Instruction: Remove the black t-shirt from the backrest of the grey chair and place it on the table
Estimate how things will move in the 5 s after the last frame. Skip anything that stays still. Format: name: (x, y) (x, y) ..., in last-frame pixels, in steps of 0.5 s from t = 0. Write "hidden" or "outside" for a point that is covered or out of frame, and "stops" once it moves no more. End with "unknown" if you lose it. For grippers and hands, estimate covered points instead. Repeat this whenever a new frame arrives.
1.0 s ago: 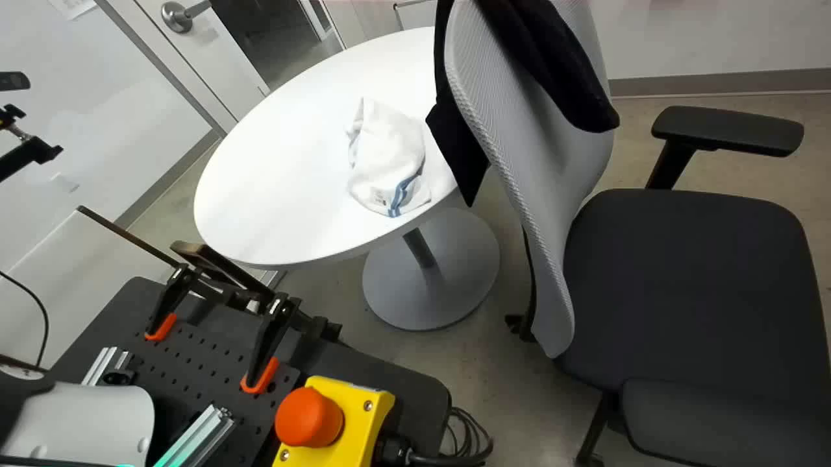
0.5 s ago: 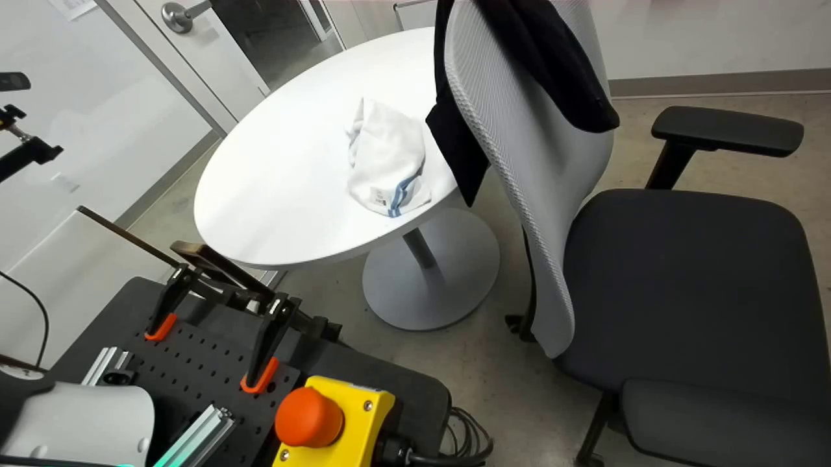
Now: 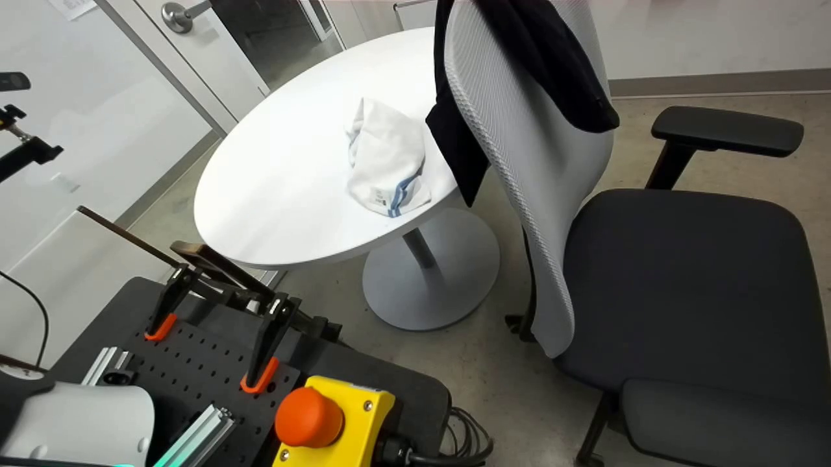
black t-shirt: (506, 67) (506, 67) (506, 67) (506, 67) (509, 65) (506, 67) (444, 53) (368, 35) (247, 67) (143, 120) (194, 139)

